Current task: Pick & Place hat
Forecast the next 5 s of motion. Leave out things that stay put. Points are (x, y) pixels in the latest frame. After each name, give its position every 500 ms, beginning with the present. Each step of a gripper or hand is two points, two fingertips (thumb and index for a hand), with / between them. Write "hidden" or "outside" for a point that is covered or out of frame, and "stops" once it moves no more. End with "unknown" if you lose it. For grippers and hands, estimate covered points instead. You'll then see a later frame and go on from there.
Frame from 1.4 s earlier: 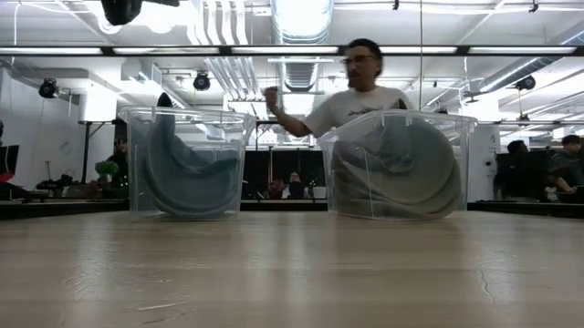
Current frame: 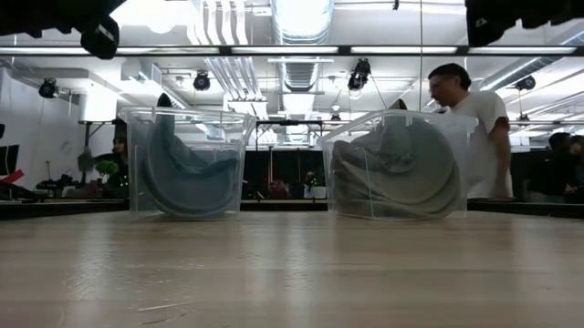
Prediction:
left gripper: outside (121, 6)/(118, 2) (119, 19)/(116, 15) (122, 45)/(119, 40) (134, 69)/(131, 64) (139, 77)/(136, 73) stops
right gripper: outside (475, 39)/(477, 32) (494, 46)/(497, 37) (493, 58)/(496, 51) (492, 75)/(495, 68) stops
hand on the left: outside outside (462, 72)/(452, 73) (479, 57)/(470, 56) (468, 60)/(461, 58) (441, 91)/(434, 87) outside outside outside outside outside
hand on the right: (491, 199)/(497, 204) (525, 199)/(531, 206) (552, 198)/(558, 206) (555, 202)/(562, 210) (545, 201)/(552, 209) (533, 201)/(539, 209) (563, 201)/(569, 210) outside (527, 201)/(533, 209) (526, 202)/(532, 210) (513, 202)/(519, 210)

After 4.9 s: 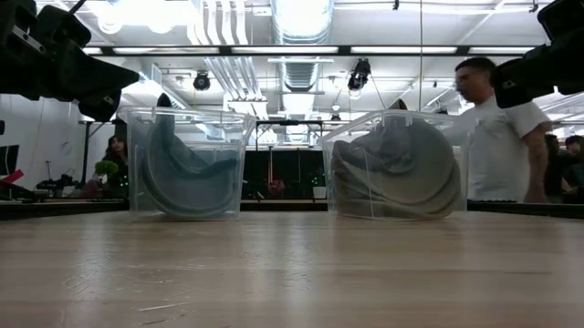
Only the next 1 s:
hand on the right: (525, 202)/(531, 210) (467, 200)/(471, 206) outside

